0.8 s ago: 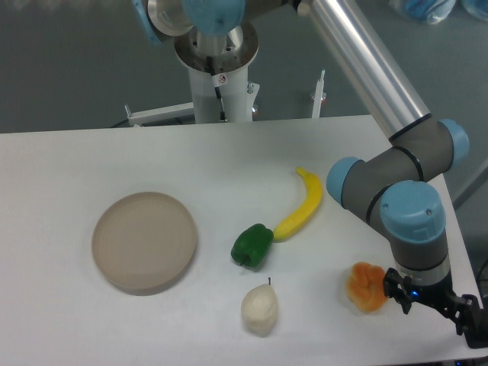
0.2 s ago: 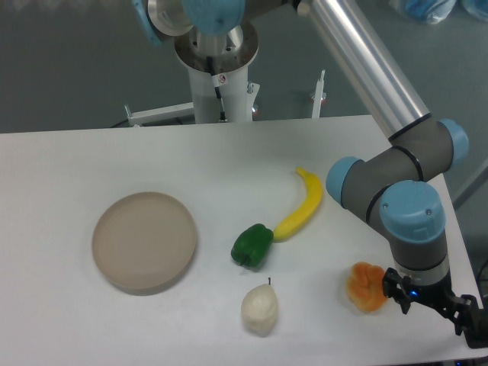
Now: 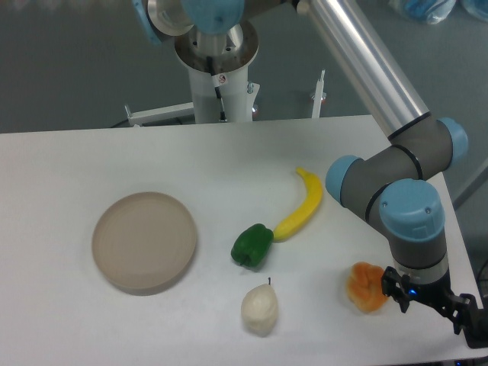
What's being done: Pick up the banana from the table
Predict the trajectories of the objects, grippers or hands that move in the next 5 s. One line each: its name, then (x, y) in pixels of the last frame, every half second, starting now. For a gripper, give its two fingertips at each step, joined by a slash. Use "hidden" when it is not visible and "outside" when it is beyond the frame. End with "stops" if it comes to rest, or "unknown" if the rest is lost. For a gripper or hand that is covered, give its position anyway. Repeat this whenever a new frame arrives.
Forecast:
yellow banana: (303, 207) (303, 207) (303, 207) (303, 207) (303, 207) (303, 207) (303, 207) (308, 207) (313, 207) (347, 224) (363, 238)
gripper: (459, 330)/(408, 309) (431, 290)/(384, 271) (377, 238)/(335, 220) (339, 225)/(302, 210) (318, 211)/(284, 193) (318, 213)/(285, 194) (320, 216)/(288, 198) (314, 214)/(299, 206) (327, 212)/(315, 207) (363, 230)/(349, 224) (387, 252)/(371, 246)

